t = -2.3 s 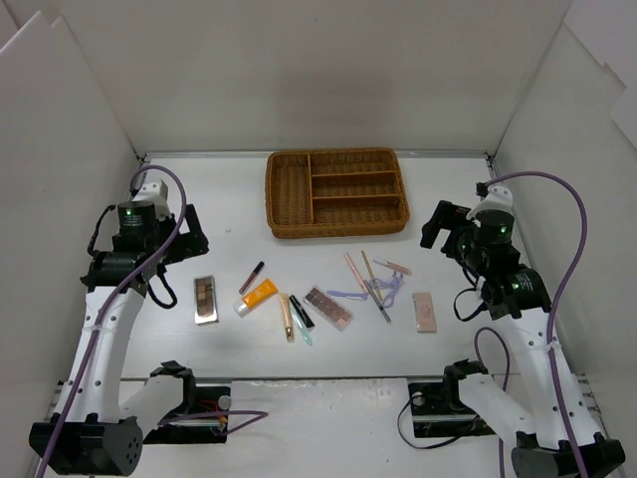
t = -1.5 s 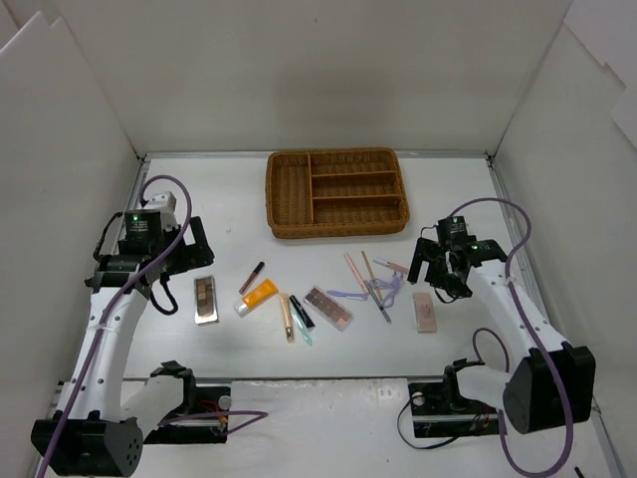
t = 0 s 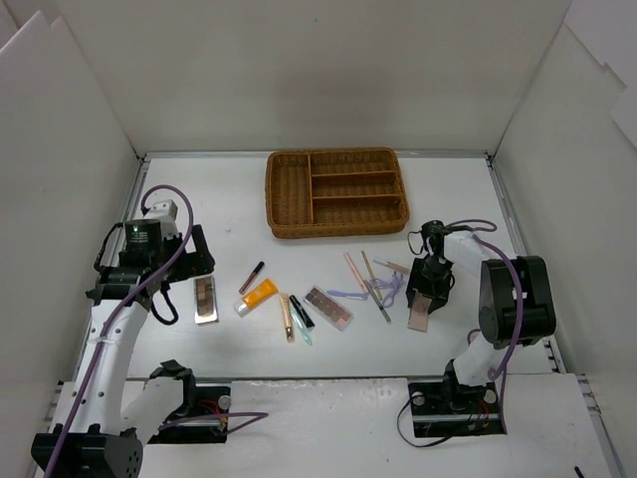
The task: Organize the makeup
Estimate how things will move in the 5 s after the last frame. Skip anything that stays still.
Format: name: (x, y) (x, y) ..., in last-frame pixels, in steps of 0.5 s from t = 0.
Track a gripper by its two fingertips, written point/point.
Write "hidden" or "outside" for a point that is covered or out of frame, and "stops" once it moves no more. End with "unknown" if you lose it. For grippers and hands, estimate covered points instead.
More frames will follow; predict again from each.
pink makeup compact: (420, 311) (429, 279) (394, 226) (345, 185) (297, 186) (289, 195) stops
gold-edged eyeshadow palette: (205, 300) (205, 300) (205, 300) (205, 300) (205, 300) (205, 300) (205, 300) (205, 299) (220, 256) (256, 198) (276, 186)
robot's left gripper: (178, 269)/(213, 261) (182, 269)/(217, 261) (183, 268)/(218, 261) (177, 270)/(213, 262) (178, 285)/(213, 275) (181, 291)/(215, 280) (186, 297)/(217, 286) (201, 298)/(217, 293) (208, 275)/(223, 271) (252, 174)/(267, 172) (274, 177)/(286, 175)
robot's right gripper: (412, 308)/(425, 312) (423, 279)/(436, 284) (407, 204)/(421, 209) (334, 177)/(347, 179) (286, 183)/(298, 185) (277, 182)/(300, 186) (325, 185)/(355, 181) (370, 235)/(403, 230) (388, 249)/(421, 244) (396, 259)/(430, 254) (393, 261)/(426, 260)

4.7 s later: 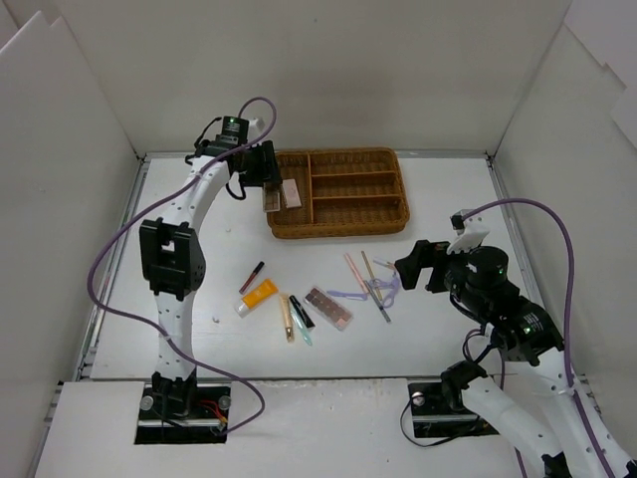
gold-edged eyeshadow palette: (272, 190) (279, 183) (291, 199) (297, 206) stops
clear pink eyeshadow palette: (327, 308) (327, 308) (327, 308) (327, 308) (327, 308) (331, 301) (304, 197) (292, 201) (290, 208) stops
robot's left gripper: (269, 183)/(281, 181) (276, 175)/(289, 173) (272, 179)/(297, 174) (230, 214)/(261, 208) (188, 245)/(224, 236) (185, 247)/(221, 238) (184, 258)/(221, 250) (186, 273)/(222, 265) (194, 273)/(229, 266) (214, 275)/(247, 270) (238, 284)/(269, 279)
robot's right gripper: (396, 260)/(429, 257) (389, 263)/(423, 262) (383, 271)/(416, 266) (344, 301)/(370, 286) (325, 322)/(345, 305) (329, 312)/(340, 303) (294, 203)/(310, 199) (281, 201)/(296, 203) (290, 195)/(316, 197) (379, 233)/(392, 234) (404, 261)/(416, 262)

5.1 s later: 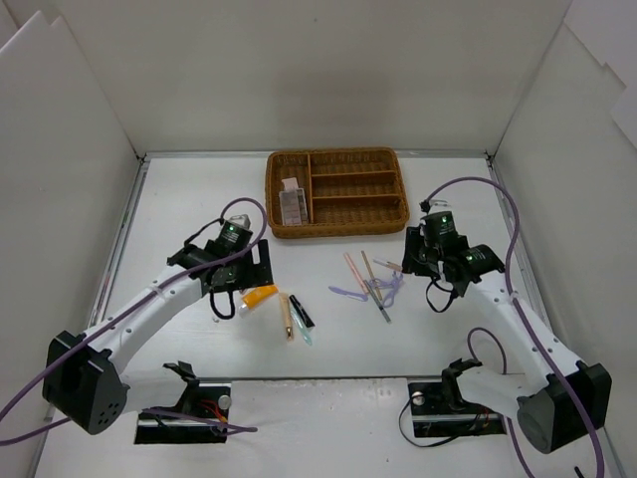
orange tube with white cap: (256, 297) (256, 297) (257, 295) (261, 292) (270, 289) (274, 287) (275, 285) (274, 293) (271, 293) (271, 292) (276, 276)
robot's left gripper: (240, 286)/(271, 281) (246, 298)/(271, 295) (234, 307)/(255, 307) (248, 305)/(258, 307) (260, 301)/(269, 303) (263, 300)/(272, 301) (265, 283)/(272, 284) (274, 275)/(274, 275) (250, 286)/(273, 291) (254, 297)/(269, 303) (266, 293)/(274, 296)
robot's right gripper: (404, 264)/(416, 265) (403, 272)/(413, 272) (400, 275)/(410, 275) (400, 275)/(411, 275) (396, 276)/(407, 276) (394, 275)/(404, 275) (387, 270)/(397, 270) (359, 276)/(368, 273) (350, 280)/(360, 276) stops

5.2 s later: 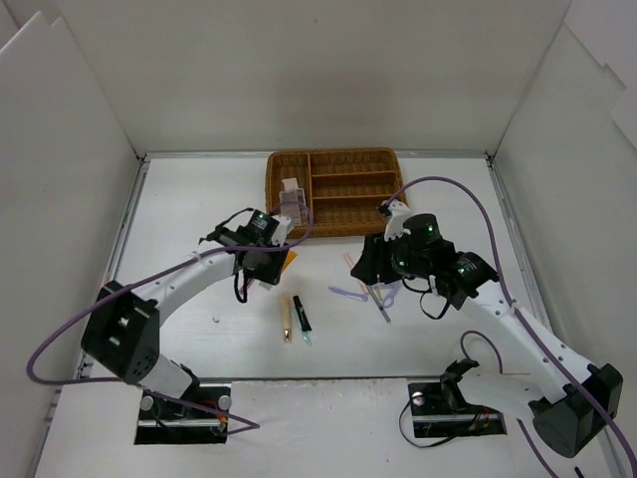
orange tube with white cap: (279, 270) (309, 239) (322, 240) (324, 239) (330, 215) (343, 174) (352, 159) (363, 162) (368, 165) (371, 166) hidden
robot's left gripper: (270, 277)/(278, 281) (303, 252)/(311, 255) (316, 254)/(324, 257) (322, 256)/(329, 259) (282, 242)/(313, 248) (231, 258)/(263, 260) (222, 258)/(255, 259) (221, 259)/(254, 260) (222, 260)/(255, 261) (223, 261)/(256, 261) (211, 260)/(243, 257)
robot's right gripper: (352, 272)/(363, 269) (336, 244)/(347, 244) (325, 233)/(335, 234) (327, 236)/(328, 236) (335, 213)/(337, 213) (346, 168)/(347, 169) (359, 145)/(360, 147) (363, 150)/(366, 158) (363, 145)/(372, 160) (388, 131)/(404, 141) (330, 218)/(340, 215)

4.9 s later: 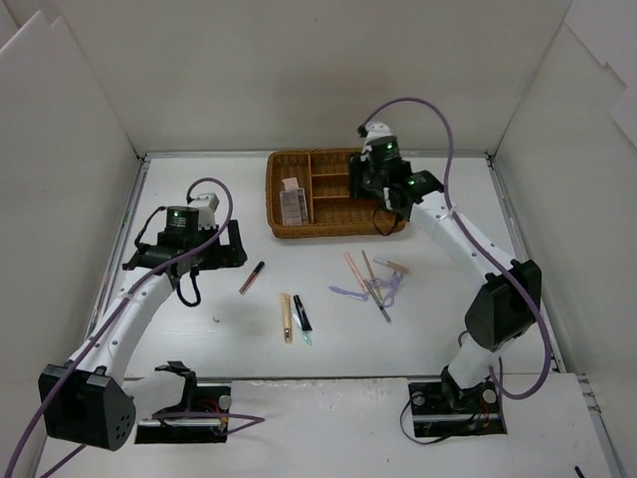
black cosmetic tube: (302, 314) (302, 314) (302, 314) (306, 311) (310, 309) hidden hidden hidden hidden hidden (341, 171)
robot's left gripper: (214, 260)/(247, 257) (204, 259)/(237, 254) (202, 259)/(236, 254) (202, 259)/(236, 254) (202, 259)/(236, 254) (202, 258)/(236, 253) (203, 260)/(236, 255) (204, 265)/(237, 259) (204, 266)/(237, 261) (195, 264)/(229, 258) (183, 269)/(218, 261)
robot's right gripper: (349, 187)/(359, 186) (300, 284)/(311, 278) (297, 309)/(307, 303) (301, 313)/(307, 309) (316, 284)/(317, 284) (347, 157)/(347, 156) (344, 159)/(344, 159) (344, 155)/(345, 153) (338, 165)/(346, 147) (313, 159)/(326, 148) (290, 267)/(301, 260)

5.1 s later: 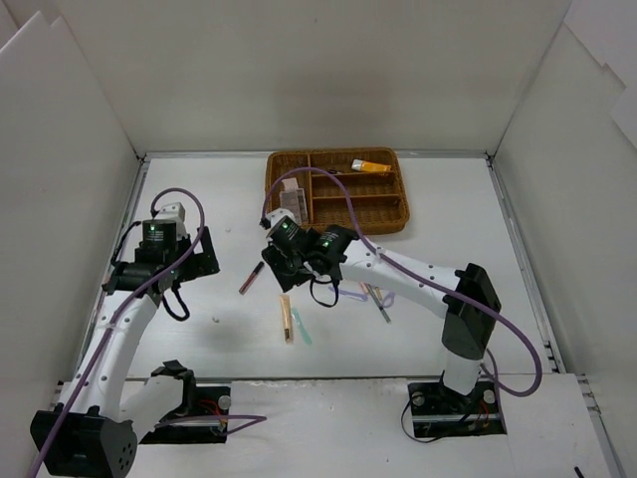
beige tube with gold cap: (286, 318) (285, 318) (285, 318) (285, 317) (286, 317) (286, 317) (304, 272) (333, 202) (349, 178) (360, 165) (364, 171)
robot's right gripper: (283, 282)/(297, 275) (279, 317)/(288, 313) (275, 318)/(281, 316) (280, 315)/(286, 313) (283, 310)/(288, 308) (283, 316)/(288, 315) (284, 310)/(286, 309) (337, 187)/(338, 188) (354, 160)/(355, 161) (367, 157)/(368, 160) (372, 150)/(376, 167)

